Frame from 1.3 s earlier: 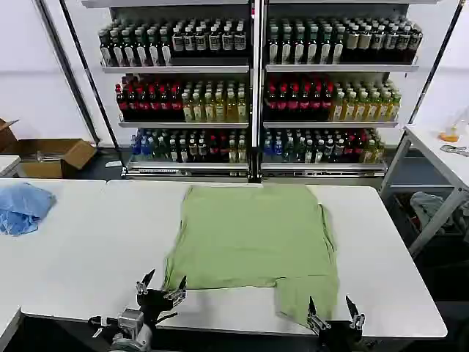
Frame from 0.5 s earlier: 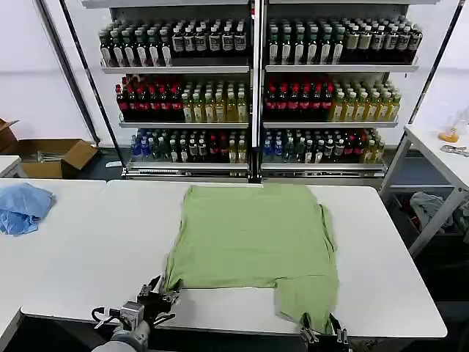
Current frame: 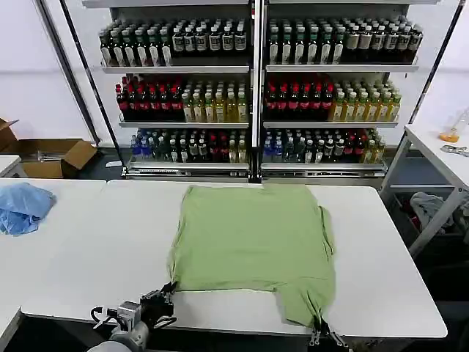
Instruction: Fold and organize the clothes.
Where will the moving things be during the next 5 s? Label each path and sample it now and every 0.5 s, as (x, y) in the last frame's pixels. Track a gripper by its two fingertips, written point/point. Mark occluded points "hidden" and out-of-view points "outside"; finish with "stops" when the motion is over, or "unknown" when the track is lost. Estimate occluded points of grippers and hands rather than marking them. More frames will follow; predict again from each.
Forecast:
light green polo shirt: (257, 243) (257, 236) (258, 230) (258, 225) (257, 226) (256, 226) (256, 226) (256, 226) (257, 226) (258, 228) (259, 229)
robot's left gripper: (176, 282)/(176, 282) (176, 270)/(177, 270) (177, 259)/(178, 259) (179, 247)/(179, 248) (182, 241)/(183, 241) (176, 233)/(197, 236) (170, 235)/(192, 237) (173, 247)/(191, 248) (182, 249)/(184, 250) stops
robot's right gripper: (318, 316)/(318, 316) (340, 287)/(340, 287) (343, 259)/(343, 259) (333, 238)/(333, 238) (325, 238)/(325, 238) (311, 242)/(335, 238) (315, 246)/(340, 241) (323, 262)/(350, 260) (328, 267)/(328, 267) (325, 265)/(325, 265) (330, 266)/(330, 266)

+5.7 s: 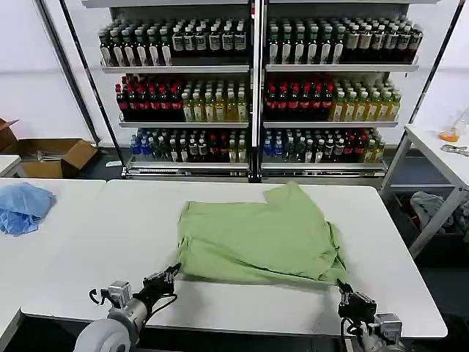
light green polo shirt: (262, 240) (262, 257) (262, 260) stops
robot's left gripper: (178, 264)/(179, 264) (163, 284)/(187, 288) (154, 283)/(179, 288) (148, 259)/(173, 261) (159, 231)/(182, 232) (169, 218)/(190, 220) (174, 211)/(195, 213) (185, 214)/(187, 214) (186, 215)/(188, 215) (185, 211)/(188, 211) (183, 210)/(185, 210)
robot's right gripper: (342, 285)/(342, 285) (331, 308)/(360, 305) (334, 298)/(364, 293) (328, 260)/(357, 257) (309, 224)/(333, 222) (297, 204)/(318, 203) (292, 199)/(312, 197) (298, 204)/(298, 204) (296, 208)/(296, 208) (297, 203)/(297, 203) (304, 198)/(304, 198)

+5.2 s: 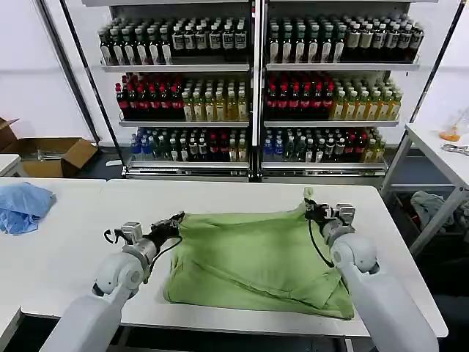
light green polo shirt: (259, 261) (259, 268) (259, 274) (259, 276) (258, 276) (252, 274) (207, 266) (205, 264) (218, 265) (230, 266) (232, 267)
robot's left gripper: (182, 213)/(184, 213) (182, 226)/(184, 226) (175, 239)/(197, 243) (171, 245)/(194, 248) (180, 258)/(182, 258) (175, 262)/(176, 262) (134, 243)/(135, 243) (145, 226)/(145, 225) (211, 228)/(211, 227) (240, 235)/(256, 226) (250, 237)/(268, 231)
robot's right gripper: (308, 202)/(308, 202) (320, 223)/(320, 223) (309, 242)/(333, 243) (310, 256)/(335, 255) (312, 262)/(337, 262) (312, 261)/(337, 261) (315, 257)/(340, 257) (315, 257)/(340, 256) (316, 254)/(341, 253) stops

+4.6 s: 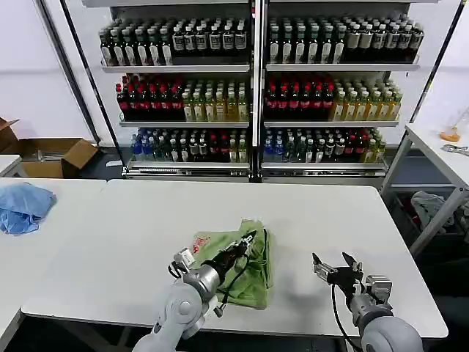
light green polo shirt: (230, 266) (232, 268) (232, 268) (233, 268) (233, 268) (217, 261) (176, 244) (154, 232) (161, 227) (217, 217) (230, 207)
robot's left gripper: (243, 235)/(259, 227) (247, 236)/(264, 230) (189, 238)/(210, 234) (184, 250)/(206, 248) (200, 255)/(201, 254) (206, 255)/(207, 254) (183, 237)/(183, 236) (113, 190)/(114, 190) (180, 211)/(181, 211) (255, 216)/(256, 216) (262, 196)/(263, 196)
robot's right gripper: (314, 254)/(340, 253) (313, 253)/(338, 252) (310, 254)/(335, 253) (311, 255)/(336, 254) (311, 254)/(336, 253) (311, 254)/(336, 253) (313, 252)/(338, 252) (312, 250)/(337, 249) (316, 252)/(342, 252) (324, 255)/(350, 256) (325, 254)/(352, 255)

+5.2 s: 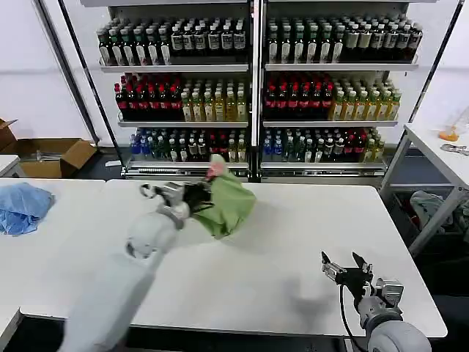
light green polo shirt: (222, 200) (117, 183) (149, 224) (202, 220) (236, 221) (242, 230) (245, 246) stops
robot's left gripper: (223, 178)/(224, 178) (128, 162)/(129, 163) (175, 210)/(175, 211) (230, 213)/(238, 227) (258, 208)/(277, 223) (241, 218)/(265, 228) (242, 227)/(267, 237) (227, 228)/(252, 236) (221, 233)/(247, 241) (220, 235)/(245, 242) (218, 236)/(243, 242)
robot's right gripper: (323, 253)/(349, 254) (319, 253)/(344, 253) (325, 257)/(352, 259) (331, 260)/(358, 263) (327, 254)/(354, 256) (303, 242)/(328, 243) (286, 242)/(310, 241) (281, 252)/(304, 256) (298, 255)/(298, 255) (294, 256)/(294, 256) (295, 251)/(295, 251)

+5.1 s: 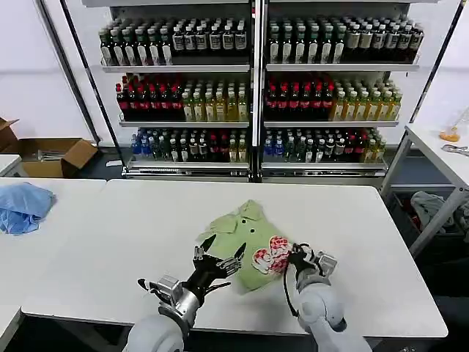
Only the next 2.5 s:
light green polo shirt: (247, 245) (250, 233) (255, 227) stops
robot's left gripper: (218, 235)/(243, 242) (219, 236)/(244, 242) (217, 235)/(242, 242) (212, 232)/(237, 238) (184, 230)/(210, 234) (163, 239)/(191, 241)
robot's right gripper: (295, 248)/(295, 248) (288, 213)/(288, 213) (274, 194)/(293, 191) (283, 193)/(305, 189) (298, 214)/(323, 211) (300, 240)/(328, 237)

